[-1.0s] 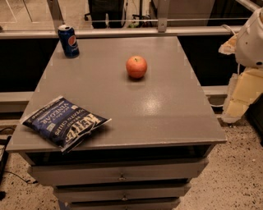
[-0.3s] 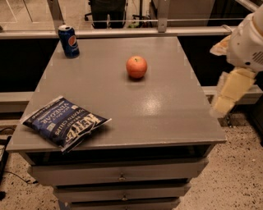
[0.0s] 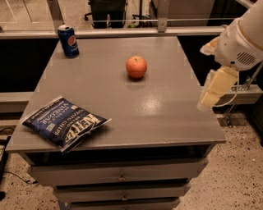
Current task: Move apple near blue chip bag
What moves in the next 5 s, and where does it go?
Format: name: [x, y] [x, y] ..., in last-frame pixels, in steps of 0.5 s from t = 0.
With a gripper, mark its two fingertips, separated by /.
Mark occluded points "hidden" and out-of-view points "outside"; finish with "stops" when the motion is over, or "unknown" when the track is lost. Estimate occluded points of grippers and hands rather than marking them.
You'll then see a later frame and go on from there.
red apple: [136, 67] [136, 67] [136, 67] [136, 67] [136, 67] [137, 66] [138, 65] [141, 58] [141, 56] [126, 72] [113, 85]
robot gripper: [202, 108]/[201, 50] [183, 98]/[188, 47] [164, 89]/[173, 45] [146, 83]/[159, 45] [132, 80]/[147, 48] [130, 78]/[142, 53] [131, 73]/[136, 59] [134, 66]/[138, 52] [134, 64]/[138, 49] [120, 82]/[124, 65] [106, 97]/[111, 76]

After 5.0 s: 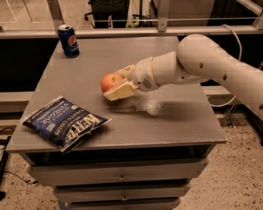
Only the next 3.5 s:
red apple: [113, 85] [105, 89] [102, 92] [100, 95] [98, 101] stops
robot gripper: [106, 97]/[111, 76] [99, 101]/[104, 79] [96, 105]/[101, 83] [94, 110]/[101, 82] [92, 121]/[104, 78] [97, 118]/[110, 73] [109, 108]/[122, 62] [136, 94]/[153, 48]

